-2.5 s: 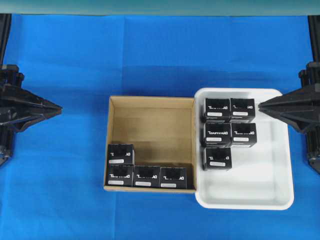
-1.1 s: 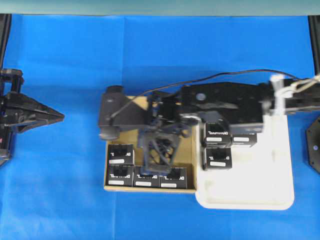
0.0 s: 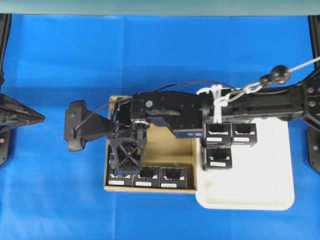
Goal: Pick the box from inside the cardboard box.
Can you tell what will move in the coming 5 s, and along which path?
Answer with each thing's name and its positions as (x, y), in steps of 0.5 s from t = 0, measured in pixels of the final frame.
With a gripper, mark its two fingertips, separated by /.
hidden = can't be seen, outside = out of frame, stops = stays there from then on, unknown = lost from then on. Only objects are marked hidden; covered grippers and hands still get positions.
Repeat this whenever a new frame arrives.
small black box with white label: (121, 155) (121, 155) (121, 153) (123, 145) (124, 139) (123, 140) (122, 140) (131, 135) (164, 129) (226, 142) (252, 152)
robot's right gripper: (118, 166)/(117, 134) (120, 167)/(119, 135) (118, 169)/(117, 136) (116, 159)/(116, 128) (119, 155)/(119, 124) (120, 162)/(120, 131) (119, 157)/(120, 133) (122, 146)/(122, 125) (159, 133)/(158, 108) (224, 159)/(224, 135) (250, 164)/(250, 143)

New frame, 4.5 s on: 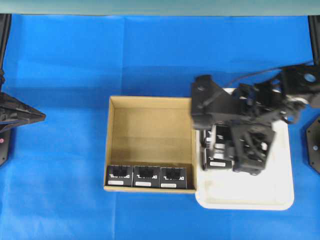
small black box with white label: (226, 142) (252, 152) (254, 157) (247, 157) (246, 158) stops
robot's left gripper: (32, 111)/(32, 111) (32, 110)/(32, 110) (31, 104)/(31, 104) stops
robot's right gripper: (224, 159)/(224, 135) (251, 164)/(250, 143) (252, 172)/(251, 151) (245, 171)/(243, 152) (242, 172)/(240, 152) (239, 178)/(237, 148) (243, 177)/(240, 145) (255, 168)/(251, 132) (271, 164)/(265, 127) stops

